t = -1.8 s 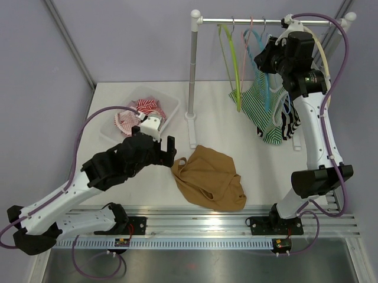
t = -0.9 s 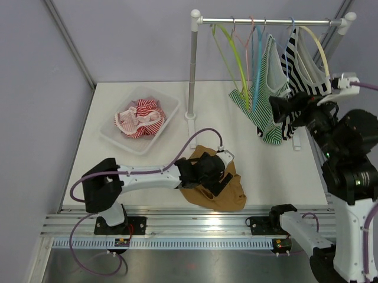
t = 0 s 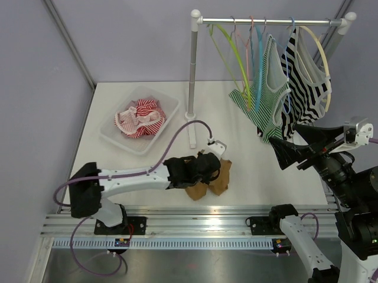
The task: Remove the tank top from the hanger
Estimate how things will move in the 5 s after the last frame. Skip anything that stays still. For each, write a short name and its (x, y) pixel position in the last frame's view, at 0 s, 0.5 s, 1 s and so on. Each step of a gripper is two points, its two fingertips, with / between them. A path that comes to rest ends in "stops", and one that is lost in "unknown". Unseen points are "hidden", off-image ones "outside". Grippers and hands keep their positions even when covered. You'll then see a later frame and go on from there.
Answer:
brown tank top: (208, 176) (171, 132) (139, 98) (145, 115) (145, 113) stops
green and white striped tank top: (265, 96) (265, 96) (265, 96) (265, 96) (265, 96) (265, 96) (265, 96) (265, 96) (268, 91) (276, 94) (277, 112)
light blue wire hanger: (283, 68) (283, 68) (283, 68) (283, 68) (283, 68) (283, 68) (284, 68) (284, 66) (291, 60) (303, 78) (300, 97)
robot's left gripper: (208, 171)/(209, 171) (164, 110)/(164, 110) (131, 83)/(132, 83) (147, 115)/(148, 115) (135, 100)/(153, 94) (113, 102)/(135, 96) (127, 134)/(148, 133) (131, 137)/(151, 138) (132, 137)/(152, 138) (137, 131)/(157, 134) (169, 111)/(190, 122)
robot's right gripper: (272, 135)/(295, 124) (270, 139)/(293, 128) (270, 136)/(293, 127) (275, 132)/(299, 127) (279, 105)/(304, 108) (285, 68)/(309, 71) (287, 58)/(300, 59) (284, 68)/(285, 68) (290, 60)/(290, 60) (303, 77)/(303, 77) (315, 108)/(315, 108)

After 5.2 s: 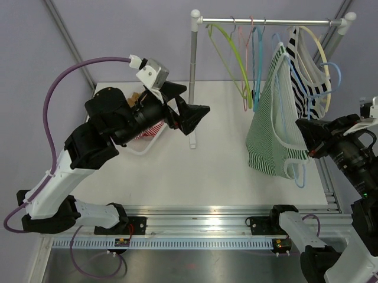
green and white striped tank top: (277, 121) (251, 147) (245, 150) (223, 137) (220, 159) (212, 176) (204, 176) stops
light blue wire hanger: (299, 106) (267, 128) (265, 134) (240, 130) (228, 115) (231, 98) (295, 90) (286, 79) (280, 57) (276, 63) (273, 65)
robot's left gripper: (187, 88)/(209, 107) (213, 89)/(235, 109) (222, 90)/(225, 92) (173, 82)/(173, 82) (170, 97)/(170, 97) (208, 141)/(208, 141) (171, 137)/(184, 138) (151, 132)/(174, 135) (144, 136)/(167, 141) (161, 143)/(183, 150) (193, 164)/(210, 174)
robot's right gripper: (300, 119)/(300, 119) (275, 140)/(275, 140) (269, 139)/(269, 139) (252, 138)/(252, 138) (246, 135)/(246, 135) (239, 109)/(239, 109) (298, 107)/(298, 107) (285, 81)/(285, 81) (280, 61)/(280, 61) (272, 68)/(275, 69) (277, 66)/(302, 69)

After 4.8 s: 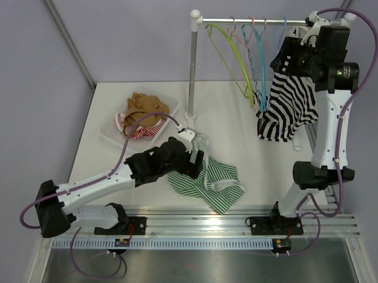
green and white striped tank top: (204, 175) (206, 175) (191, 151) (176, 126) (151, 105) (136, 100) (142, 109) (140, 111) stops
robot's left gripper: (184, 157)/(202, 167) (200, 175)/(217, 186) (210, 181)/(210, 181) (186, 142)/(186, 142) (133, 86)/(133, 86) (139, 100)/(139, 100) (145, 113)/(146, 113) (130, 90)/(148, 82) (110, 114)/(133, 109) (124, 139)/(147, 139) (125, 140)/(148, 141)
robot's right gripper: (272, 65)/(291, 67) (280, 89)/(307, 86) (271, 120)/(294, 108) (265, 131)/(286, 121) (266, 131)/(289, 122) (266, 133)/(289, 123) (269, 130)/(292, 123) (284, 98)/(310, 103) (304, 69)/(332, 75) (313, 60)/(330, 61) (311, 62)/(317, 63)

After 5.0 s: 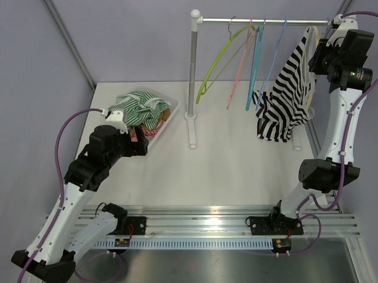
black and white striped tank top: (288, 94) (288, 94) (286, 89) (284, 102) (276, 136) (266, 155) (257, 165) (244, 163) (229, 157) stops
light blue wire hanger: (270, 64) (272, 65) (273, 66) (274, 67) (276, 66) (276, 60) (277, 59) (274, 60) stops
cream plastic hanger: (313, 67) (312, 67) (313, 63) (309, 78) (300, 122) (286, 142) (277, 153) (261, 148) (239, 137) stops
robot's left gripper: (126, 140)/(148, 141) (126, 140)/(148, 141) (126, 140)/(148, 141) (128, 138)/(150, 139) (150, 120)/(172, 126) (208, 112)/(230, 131) (230, 105)/(244, 116) (214, 106)/(214, 106) (184, 106)/(187, 107) (187, 106)/(192, 108) (191, 107)/(200, 113)
robot's right gripper: (310, 63)/(317, 63) (310, 63)/(312, 63) (310, 56)/(312, 57) (308, 74)/(310, 75) (297, 125)/(299, 125) (289, 157)/(292, 156) (279, 167)/(281, 165) (268, 158)/(270, 157) (248, 146)/(249, 144) (247, 144)/(248, 143) (247, 140)/(248, 140)

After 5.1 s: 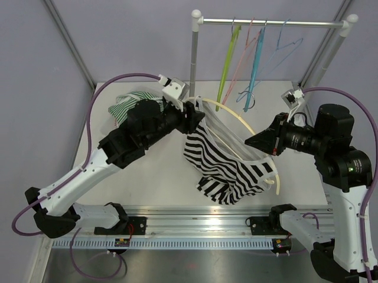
black and white striped tank top: (227, 158) (227, 158) (223, 150) (215, 152) (218, 157) (225, 178) (207, 176) (203, 176) stops
cream plastic hanger: (237, 134) (243, 136) (240, 140) (235, 140) (225, 123) (224, 87) (255, 84) (248, 77) (229, 71) (225, 63) (223, 62)
robot's left gripper: (194, 107)/(204, 113) (200, 106)/(201, 106) (178, 99)/(178, 99) (167, 102)/(167, 102) (169, 109)/(169, 109) (209, 141)/(209, 141) (186, 140)/(187, 140) (170, 137)/(192, 143) (146, 142)/(169, 148) (146, 147)/(168, 154) (154, 150)/(175, 158)
robot's right gripper: (247, 141)/(248, 140) (248, 142)/(249, 141) (247, 145)/(248, 144) (246, 150)/(247, 149) (247, 142)/(247, 140) (246, 115)/(247, 114) (264, 104)/(265, 104) (249, 76)/(251, 76) (229, 68)/(231, 68) (222, 56)/(224, 57) (221, 58)/(223, 58)

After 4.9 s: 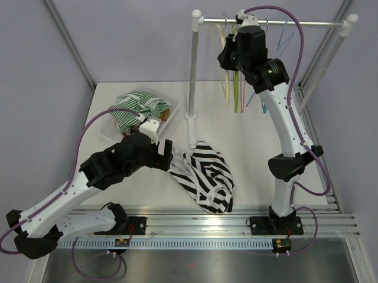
black and white striped tank top: (203, 176) (203, 176) (203, 176) (203, 176) (203, 170) (173, 131) (138, 94) (135, 123) (135, 124) (134, 122) (132, 119)
robot's left gripper: (150, 149)/(172, 156) (171, 152)/(191, 162) (197, 165)/(214, 179) (201, 176)/(216, 189) (209, 181)/(209, 181) (166, 124)/(167, 124) (130, 80)/(131, 80) (135, 121)/(136, 121) (126, 119)/(138, 115) (108, 101)/(130, 92) (86, 141)/(112, 135)
robot's right gripper: (221, 58)/(223, 58) (220, 51)/(240, 53) (246, 96)/(269, 92) (256, 136)/(277, 127) (263, 145)/(283, 134) (267, 149)/(288, 138) (267, 151)/(287, 137) (258, 157)/(276, 141) (256, 157)/(273, 140) (264, 133)/(288, 131) (272, 138)/(298, 140)

